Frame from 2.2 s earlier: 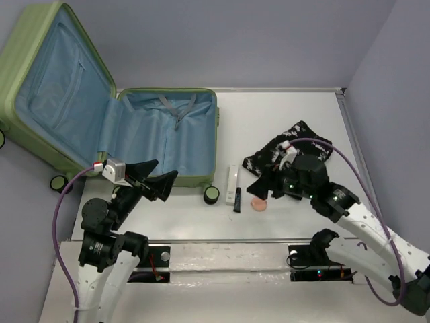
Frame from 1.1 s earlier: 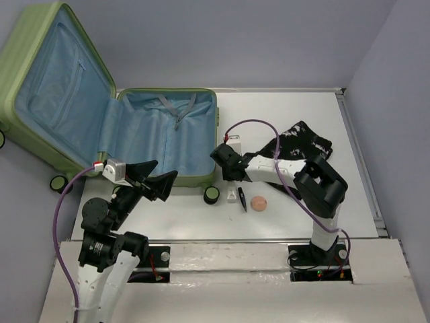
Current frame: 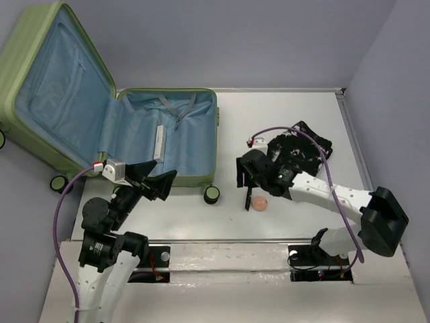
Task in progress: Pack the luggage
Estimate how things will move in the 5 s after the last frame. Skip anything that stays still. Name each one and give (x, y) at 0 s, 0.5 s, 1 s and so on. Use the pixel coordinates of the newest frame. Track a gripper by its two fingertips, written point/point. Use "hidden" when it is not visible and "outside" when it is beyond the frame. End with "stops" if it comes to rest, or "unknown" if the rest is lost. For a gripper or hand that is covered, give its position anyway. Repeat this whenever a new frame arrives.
small black tube: (249, 199) (250, 199) (223, 158) (171, 147) stops
round peach makeup puff: (259, 203) (261, 204) (265, 204) (265, 204) (266, 203) (224, 170) (155, 128) (144, 135) stops
black and white patterned garment: (290, 159) (290, 159) (290, 159) (290, 159) (290, 159) (290, 159) (290, 159) (288, 159) (277, 164) (260, 176) (260, 177)
robot's left gripper: (156, 160)/(175, 168) (157, 160)/(175, 169) (157, 160)/(176, 169) (157, 161)/(176, 169) (158, 160)/(176, 169) (158, 160)/(176, 169) (158, 160)/(176, 166) (168, 160)/(184, 165) (193, 166)/(206, 173) (218, 178)/(236, 183) (220, 176)/(238, 181)
robot's right gripper: (238, 177)/(253, 176) (249, 192)/(255, 192) (221, 151)/(224, 151) (237, 174)/(249, 174) (263, 200)/(273, 201) (238, 161)/(238, 161) (250, 148)/(268, 154) (318, 158)/(331, 171) (302, 173)/(302, 173) (300, 151)/(312, 164) (283, 156)/(304, 159)

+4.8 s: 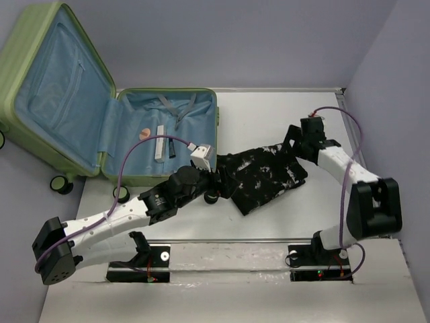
black and white patterned garment: (260, 176) (260, 177) (272, 174) (275, 173) (275, 173) (278, 171) (276, 166) (277, 163) (204, 147) (161, 138) (161, 138)
robot's left gripper: (221, 176)/(239, 181) (219, 176)/(238, 182) (223, 180)/(242, 186) (233, 176)/(254, 181) (234, 180)/(251, 182) (247, 174)/(248, 174) (246, 172)/(246, 172) (247, 170)/(247, 170) (187, 105)/(188, 104) (103, 121)/(125, 106) (62, 175)/(81, 153)
robot's right gripper: (286, 148)/(306, 155) (283, 158)/(294, 160) (305, 161)/(318, 166) (299, 165)/(318, 175) (300, 157)/(318, 168) (303, 168)/(320, 180) (287, 159)/(293, 164) (289, 155)/(290, 156) (241, 106)/(243, 106) (185, 129)/(200, 131) (189, 116)/(204, 112)

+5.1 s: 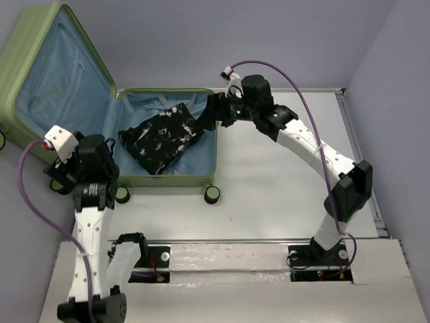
green hard-shell suitcase: (107, 108) (109, 107) (129, 108) (168, 120) (199, 138) (211, 145) (211, 145) (212, 142) (214, 134) (213, 128) (212, 129)
robot's left gripper: (57, 173)/(75, 152) (55, 152)/(55, 151) (98, 144)/(98, 144) (168, 147)/(191, 148) (177, 88)/(203, 85) (129, 58)/(148, 47) (154, 71)/(165, 64) (166, 90)/(177, 85) (139, 126)/(150, 116) (163, 175)/(177, 170) (175, 148)/(196, 145)
robot's right gripper: (195, 124)/(210, 118) (212, 153)/(228, 149) (219, 147)/(220, 147) (229, 149)/(230, 149) (260, 154)/(261, 154) (283, 120)/(284, 120) (238, 196)/(238, 196) (243, 181)/(243, 181) (265, 139)/(265, 139) (245, 91)/(249, 91) (213, 80)/(229, 78)

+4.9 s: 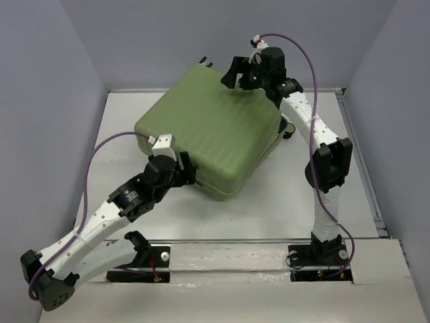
robot's left gripper: (175, 168)/(194, 167) (157, 102)/(179, 95) (133, 102)/(147, 90) (135, 126)/(145, 113) (124, 120)/(139, 109) (179, 175)/(184, 174) (197, 178)/(202, 177) (198, 176)/(203, 175) (205, 170)/(209, 169) (213, 175)/(218, 174) (189, 153)/(202, 150)
robot's right gripper: (222, 81)/(238, 81) (250, 102)/(250, 102) (277, 148)/(277, 148) (259, 143)/(259, 143) (259, 148)/(268, 147) (252, 178)/(256, 176) (240, 180)/(244, 176) (238, 177)/(238, 177) (240, 193)/(240, 193) (222, 194)/(222, 194) (203, 183)/(203, 183)

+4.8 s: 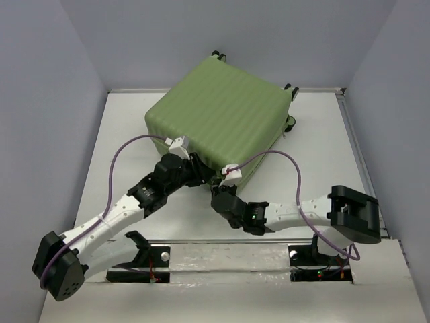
green hard-shell suitcase: (220, 125) (219, 125) (218, 125) (223, 128) (223, 128) (221, 128) (221, 129) (221, 129) (222, 128) (225, 130) (230, 133)
robot's left gripper: (208, 171)/(214, 170) (143, 95)/(161, 87) (143, 96)/(156, 86) (157, 111)/(166, 103) (156, 154)/(164, 145) (161, 170)/(171, 163) (164, 170)/(175, 164) (165, 171)/(176, 165) (167, 171)/(178, 166) (170, 170)/(180, 165) (184, 174)/(193, 169)
robot's right gripper: (209, 185)/(209, 185) (179, 200)/(199, 191) (267, 139)/(267, 139) (280, 146)/(280, 146) (268, 128)/(269, 129) (268, 103)/(280, 107) (269, 153)/(269, 153) (265, 167)/(270, 166) (270, 164)/(270, 164) (260, 174)/(260, 174) (199, 203)/(199, 203)

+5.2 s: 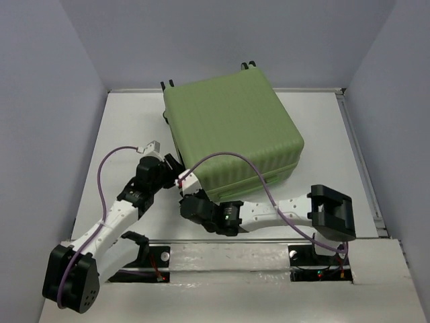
green hard-shell suitcase: (232, 134) (236, 134) (236, 135) (236, 135) (236, 135) (222, 131) (214, 131) (214, 130) (217, 130) (220, 130) (220, 131)
robot's left gripper: (181, 174)/(190, 170) (171, 164)/(187, 157) (156, 99)/(167, 87) (168, 88)/(177, 75) (176, 87)/(182, 76) (151, 104)/(157, 92) (139, 133)/(146, 122) (141, 135)/(150, 124) (143, 138)/(153, 128) (147, 142)/(157, 133) (147, 142)/(158, 134)
robot's right gripper: (187, 196)/(187, 196) (192, 212)/(207, 203) (238, 211)/(238, 211) (240, 214)/(241, 214) (249, 198)/(256, 198) (259, 169)/(266, 171) (264, 157)/(276, 158) (244, 203)/(252, 198) (247, 194)/(256, 191) (243, 187)/(252, 186) (258, 193)/(267, 193)

